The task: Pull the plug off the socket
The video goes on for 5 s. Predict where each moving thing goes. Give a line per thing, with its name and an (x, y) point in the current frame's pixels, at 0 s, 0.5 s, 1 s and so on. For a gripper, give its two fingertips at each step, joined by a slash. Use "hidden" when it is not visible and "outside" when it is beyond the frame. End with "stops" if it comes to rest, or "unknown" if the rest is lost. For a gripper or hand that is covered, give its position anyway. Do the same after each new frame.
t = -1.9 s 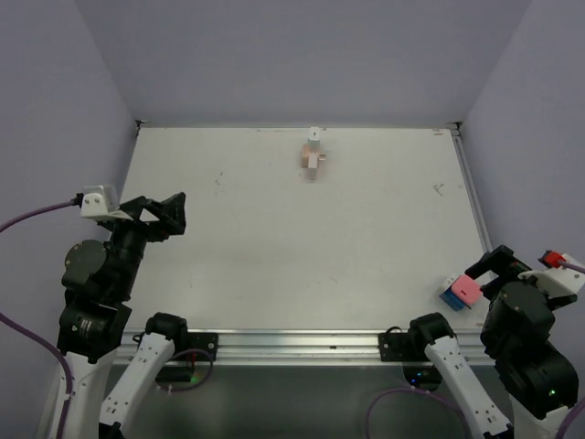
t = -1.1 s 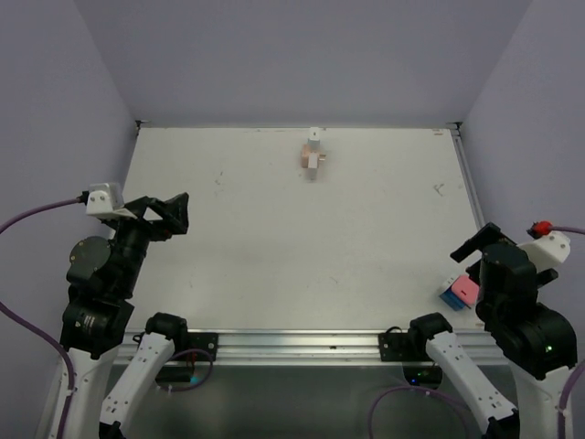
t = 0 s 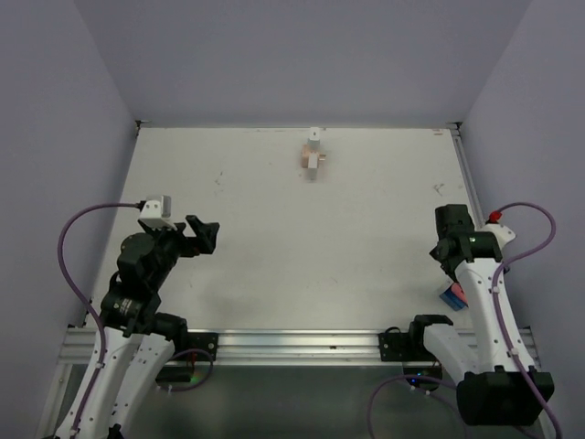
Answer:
blue cube socket: (455, 297) (455, 297) (457, 298) (457, 295) (425, 265) (368, 248) (325, 247) (319, 247) (319, 247) (317, 246) (314, 245)
pink plug adapter: (466, 290) (465, 290) (467, 291) (467, 288) (434, 258) (373, 240) (328, 238) (323, 238) (323, 238) (320, 237) (317, 236)
white plug adapter: (450, 284) (450, 284) (452, 286) (452, 284) (416, 257) (358, 246) hidden (308, 238) (308, 238) (306, 237) (303, 237)
robot's left gripper: (187, 223)/(217, 223) (189, 222)/(219, 223) (189, 222)/(219, 223) (190, 222)/(220, 223) (190, 222)/(220, 223) (189, 222)/(219, 222) (188, 222)/(219, 222) (195, 222)/(224, 224) (226, 226)/(252, 229) (261, 229)/(287, 235) (281, 230)/(303, 236)
robot's right gripper: (449, 262)/(476, 289) (456, 269)/(478, 297) (459, 272)/(477, 302) (458, 274)/(476, 302) (425, 242)/(448, 264) (352, 230)/(382, 237) (292, 249)/(324, 243) (316, 235)/(349, 235) (334, 240)/(358, 250) (326, 234)/(345, 242) (315, 234)/(328, 236)

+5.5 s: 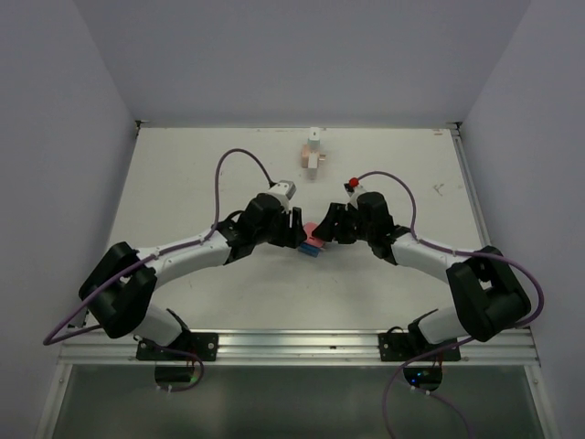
white plug adapter: (300, 236) (298, 235) (296, 234) (294, 233) (291, 235) (289, 236) (288, 237) (288, 237) (289, 238) (294, 241) (299, 246)
robot's left gripper: (289, 232)/(306, 237) (288, 234)/(300, 236) (283, 231)/(294, 232) (275, 230)/(288, 232) (273, 233)/(288, 234) (270, 237)/(291, 237) (244, 221)/(271, 219) (206, 225)/(237, 220) (201, 231)/(233, 227) stops
robot's right gripper: (313, 233)/(325, 234) (313, 233)/(326, 234) (313, 234)/(326, 234) (313, 233)/(326, 233) (312, 233)/(325, 233) (312, 233)/(331, 233) (302, 227)/(333, 226) (302, 237)/(333, 240) (295, 237)/(326, 243) (305, 244)/(330, 248) (310, 244)/(337, 244)

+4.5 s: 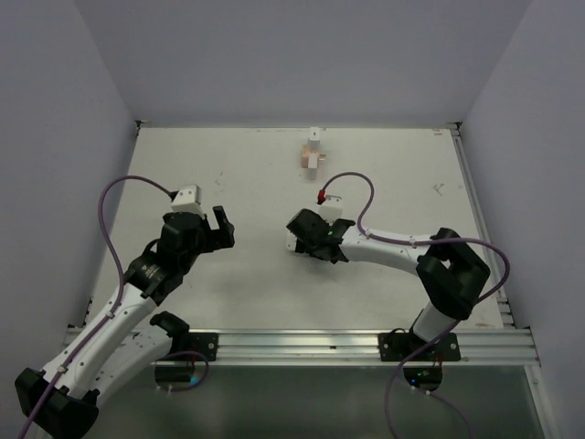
white plug adapter: (294, 241) (299, 246) (302, 249) (302, 249) (302, 249) (303, 250) (302, 248) stops
robot's left gripper: (200, 230)/(232, 226) (201, 231)/(232, 227) (201, 232)/(232, 229) (202, 233)/(234, 229) (204, 235)/(235, 232) (220, 238)/(249, 235) (261, 248)/(285, 243) (278, 250)/(297, 243) (292, 249)/(301, 246) (295, 249)/(298, 248) (292, 249)/(295, 248)

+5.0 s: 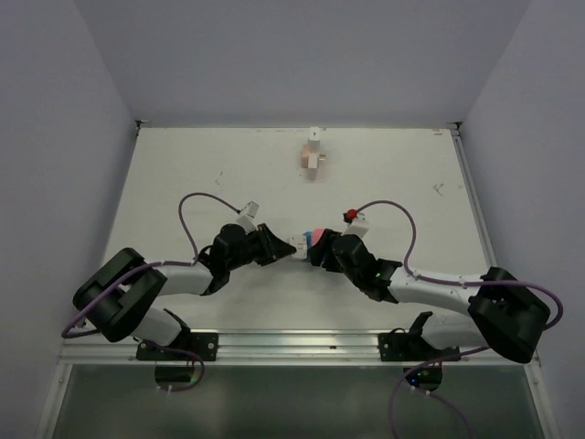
blue cube socket: (316, 244) (329, 239) (337, 237) (338, 237) (332, 239) (329, 242) stops
pink plug adapter: (323, 239) (336, 233) (345, 231) (344, 230) (336, 231) (332, 234) stops
white plug adapter: (297, 247) (289, 245) (269, 236) (251, 215) stops
robot's left gripper: (292, 249)/(295, 248) (283, 250)/(285, 249) (264, 239)/(266, 237) (242, 218)/(248, 213) (226, 227)/(241, 212) (212, 238)/(234, 227) (198, 234)/(225, 229) (202, 236)/(227, 233) stops
robot's right gripper: (311, 250)/(329, 252) (313, 248)/(331, 251) (329, 242)/(348, 246) (330, 243)/(349, 245) (323, 245)/(343, 244) (315, 258)/(344, 249) (315, 232)/(346, 228) (334, 221)/(361, 222) (347, 248)/(371, 249) (333, 255)/(358, 255) (344, 250)/(370, 249)

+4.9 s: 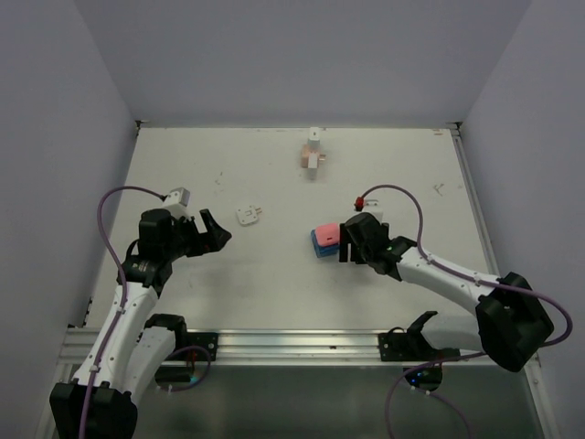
blue cube socket: (325, 244) (321, 244) (315, 242) (312, 241) (312, 241) (314, 243) (316, 243) (315, 243) (313, 243) (306, 252) (303, 255)
pink plug adapter: (328, 235) (322, 234) (316, 233) (314, 231) (316, 232) (318, 233) (318, 233) (317, 234) (314, 236) (306, 242) (302, 244)
robot's left gripper: (204, 239)/(229, 235) (204, 239)/(229, 234) (203, 239)/(229, 234) (208, 237)/(233, 233) (263, 237)/(289, 243) (288, 240)/(314, 255) (297, 237)/(322, 251) (301, 237)/(321, 248) (299, 241)/(315, 251) (296, 247)/(311, 259) (291, 252)/(306, 264)
robot's right gripper: (344, 251)/(369, 250) (340, 244)/(365, 242) (316, 253)/(341, 249) (311, 248)/(338, 244) (328, 237)/(359, 237) (328, 236)/(360, 236) (331, 237)/(363, 237) (334, 237)/(366, 237) (333, 235)/(364, 236) (313, 236)/(335, 239) (305, 237)/(321, 240)

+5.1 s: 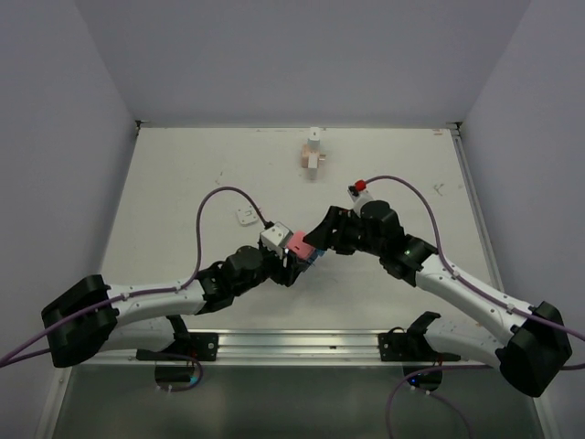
blue cube socket: (303, 255) (302, 257) (301, 261) (299, 264) (297, 264) (297, 264) (296, 263) (295, 262) (292, 259) stops
pink plug adapter: (302, 244) (300, 246) (298, 250) (297, 253) (295, 253) (296, 252) (296, 249) (295, 246) (293, 244) stops
robot's left gripper: (291, 251)/(306, 263) (290, 253)/(305, 265) (290, 258)/(304, 269) (288, 260)/(303, 272) (288, 261)/(303, 272) (287, 263)/(302, 274) (286, 250)/(308, 265) (269, 256)/(292, 272) (274, 261)/(295, 279) (277, 262)/(294, 277) (278, 262)/(292, 274)
robot's right gripper: (304, 239)/(320, 241) (302, 245)/(312, 246) (302, 248)/(309, 248) (299, 254)/(305, 253) (298, 254)/(303, 253) (297, 256)/(302, 255) (298, 254)/(303, 253) (298, 248)/(303, 248) (296, 245)/(300, 245) stops

